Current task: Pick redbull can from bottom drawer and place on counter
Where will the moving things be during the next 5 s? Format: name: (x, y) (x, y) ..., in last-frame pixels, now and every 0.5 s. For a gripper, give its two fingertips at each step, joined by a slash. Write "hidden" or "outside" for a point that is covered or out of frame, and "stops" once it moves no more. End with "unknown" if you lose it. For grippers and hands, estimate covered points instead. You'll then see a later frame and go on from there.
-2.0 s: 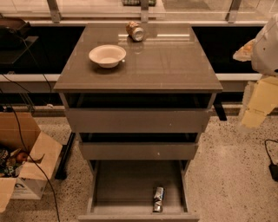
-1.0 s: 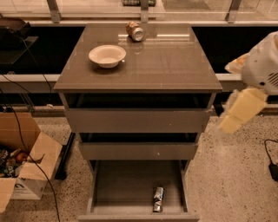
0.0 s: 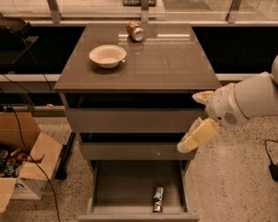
robot gripper: (180, 149)/(193, 97) (176, 156)/(191, 106) (170, 171)/(187, 126) (166, 184)/(184, 145) (162, 188)/(181, 153) (158, 188)/(179, 159) (152, 186)/(178, 166) (151, 185)/(177, 174) (149, 186)/(175, 177) (148, 187)/(174, 180) (145, 186)/(171, 183)

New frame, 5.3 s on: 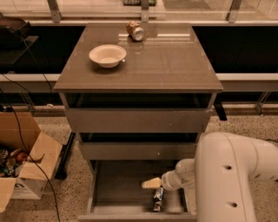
blue and silver Red Bull can: (159, 199) (159, 199) (159, 199) (157, 199) (154, 199) (152, 199) (151, 199) (152, 194) (153, 188) (157, 178) (169, 159)
robot gripper: (143, 186)/(169, 185) (144, 186)/(169, 189) (144, 186)/(168, 193) (145, 187)/(165, 194) (147, 192)/(158, 195) (146, 193)/(154, 196) (146, 193)/(153, 196) (147, 189)/(154, 189) (148, 185)/(156, 182) (152, 177)/(161, 171) (164, 160)/(174, 151)

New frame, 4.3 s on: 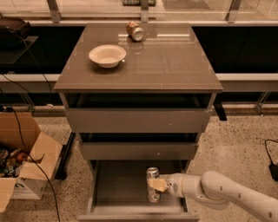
blue and silver Red Bull can: (153, 185) (165, 165) (176, 146) (175, 141) (167, 117) (161, 87) (158, 53) (151, 38) (152, 39) (156, 49) (161, 56)
robot gripper: (149, 182)/(156, 177) (160, 166)/(170, 157) (171, 149)/(183, 137) (169, 145)/(181, 132) (161, 123)/(173, 107) (154, 95)/(165, 77) (149, 64)/(158, 42) (142, 48)/(151, 24) (143, 49)/(152, 26) (148, 58)/(156, 37) (154, 63)/(160, 44)

